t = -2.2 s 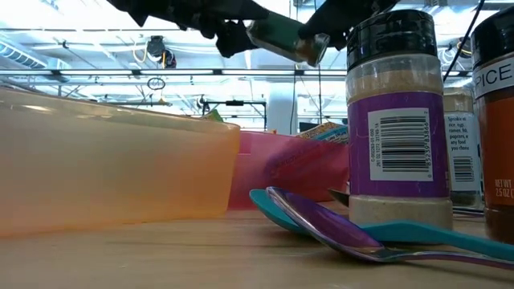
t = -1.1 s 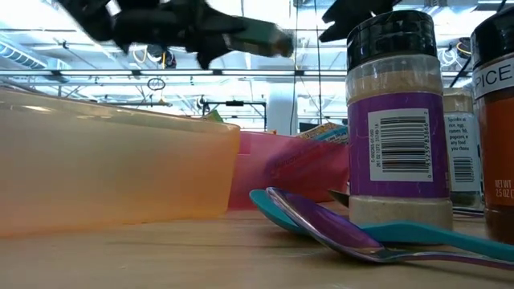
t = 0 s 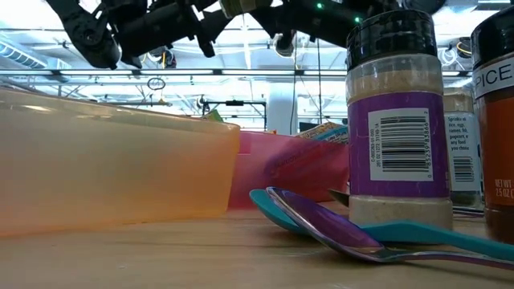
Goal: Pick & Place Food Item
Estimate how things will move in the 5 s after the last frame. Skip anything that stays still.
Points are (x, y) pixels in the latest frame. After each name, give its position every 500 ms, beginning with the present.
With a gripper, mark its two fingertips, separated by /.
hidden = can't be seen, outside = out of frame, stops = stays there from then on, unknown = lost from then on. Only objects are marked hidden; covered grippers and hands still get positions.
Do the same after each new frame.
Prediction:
green-labelled glass spice jar: (241, 1) (257, 13) (273, 25) (288, 38) (290, 36) (283, 31) (271, 26) (267, 25) (253, 21) (245, 20) (246, 22)
robot's left gripper: (241, 3)/outside (240, 2)/outside (254, 46)/(245, 5) (269, 48)/(266, 22) (277, 68)/(279, 48) (283, 56)/(282, 34) (284, 57)/(282, 39) (288, 36)/(285, 21) (274, 21)/(270, 6) (275, 27)/(272, 12) (276, 29)/(272, 14)
robot's right gripper: outside/(245, 9) outside/(243, 8) (265, 16)/(267, 30) (282, 48)/(283, 60) (286, 52)/(286, 64) (275, 19)/(274, 35) (268, 29)/(267, 44) (308, 46)/(308, 67) (292, 17)/(295, 40) outside/(259, 24) (252, 11)/(255, 26)

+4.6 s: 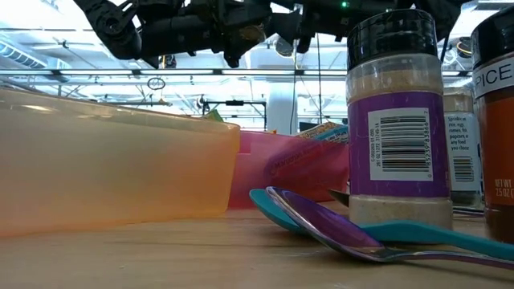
green-labelled glass spice jar: (245, 20) (246, 22) (285, 43) (284, 48) (283, 54) (282, 57) hidden hidden hidden hidden hidden
robot's left gripper: (276, 28)/(272, 13) (276, 34)/(273, 17) (248, 56)/(243, 26) (272, 52)/(271, 31) (281, 50)/(279, 30) (264, 23)/(263, 7) (219, 70)/(223, 64) (199, 131)/(206, 129) (199, 149)/(207, 149) (199, 145)/(212, 146) (195, 89)/(206, 84)
robot's right gripper: outside/(258, 21) (253, 12)/(256, 26) (279, 50)/(280, 62) (274, 61)/(276, 73) (275, 63)/(277, 75) (277, 52)/(279, 72) (288, 27)/(288, 54) (288, 27)/(288, 54) (288, 26)/(288, 53) (292, 26)/(290, 59) (359, 17)/(328, 63)

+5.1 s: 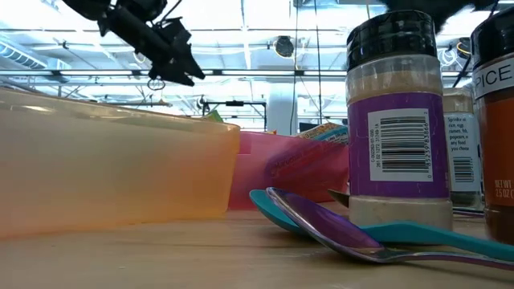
white-labelled seasoning jar: (456, 149) (456, 149) (456, 149) (456, 149) (426, 96) (367, 57) (301, 61) (285, 66) (283, 65) (279, 59) (259, 35)
robot's left gripper: (195, 84)/(205, 78) (197, 81)/(207, 73) (199, 78)/(209, 69) (201, 74)/(211, 65) (201, 75)/(212, 62) (227, 30)/(232, 10) (262, 12)/outside (279, 40)/(272, 17) (284, 47)/(277, 22) (289, 51)/(284, 37) (265, 15)/outside
robot's right gripper: (381, 41)/(351, 79) (494, 126)/(464, 143) (495, 195)/(449, 194) (459, 180)/(419, 185) (439, 142)/(407, 154) (357, 69)/(348, 85) (293, 83)/(293, 92) (283, 84)/(284, 91) (280, 79)/(281, 87) (282, 83)/(283, 89) (288, 75)/(288, 85)

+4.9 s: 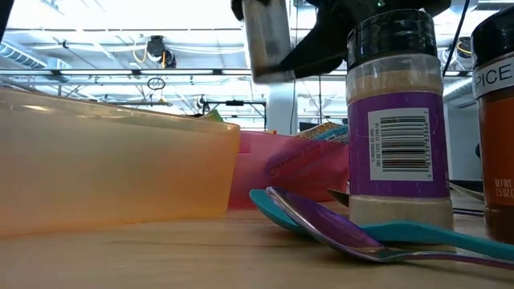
white-labelled seasoning jar: (267, 37) (225, 28) (219, 98) hidden hidden hidden (216, 103) hidden hidden hidden hidden
robot's left gripper: (274, 25)/(269, 5) (227, 22)/(228, 10) (219, 98)/(226, 92) (225, 125)/(232, 119) (222, 143)/(230, 138) (223, 142)/(235, 138) (222, 114)/(230, 111) (220, 92)/(230, 85) (214, 93)/(223, 85) (151, 134)/(161, 135) (206, 110)/(210, 96)
robot's right gripper: (283, 78)/(284, 87) (320, 48)/(316, 64) (330, 56)/(329, 75) (331, 56)/(330, 75) (331, 56)/(330, 75) (331, 56)/(330, 75) (332, 56)/(331, 74) (335, 51)/(333, 70) (336, 52)/(334, 71) (336, 52)/(334, 71) outside

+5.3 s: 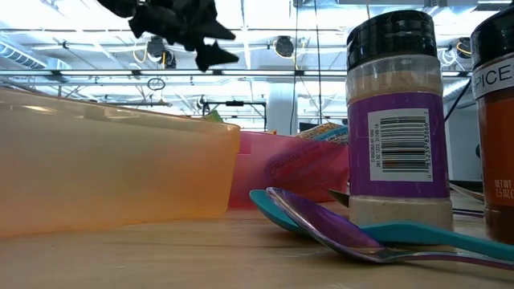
robot's left gripper: (239, 58)/(235, 38) (249, 35)/(243, 14) (204, 48)/(204, 30) (198, 57)/(200, 39) stops

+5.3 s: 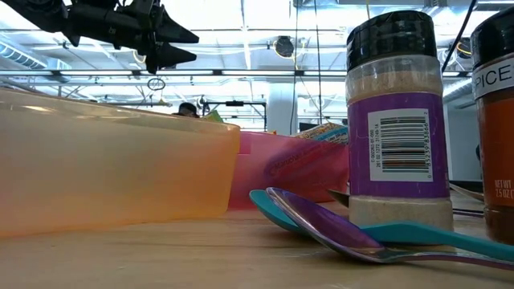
brown snack packet: hidden (472, 47) (333, 61) (276, 72) (262, 70) (261, 65) (261, 51) (261, 32) (262, 20) (264, 32) (267, 43)
robot's left gripper: (198, 57)/(200, 40) (201, 59)/(202, 42) (238, 58)/(237, 43) (265, 56)/(264, 41) (263, 67)/(265, 56) (264, 64)/(264, 61) (264, 38)/(264, 38) (258, 13)/(258, 13) (260, 12)/(260, 12) (261, 14)/(260, 14) (249, 39)/(249, 30)
robot's right gripper: outside (490, 32)/(490, 32) (324, 60)/(324, 60) (279, 81)/(279, 81) (265, 67)/(265, 67) (266, 67)/(266, 67) (314, 62)/(315, 63) (301, 44)/(303, 54) (267, 23)/(268, 35) (268, 27)/(268, 28) (274, 44)/(274, 44)

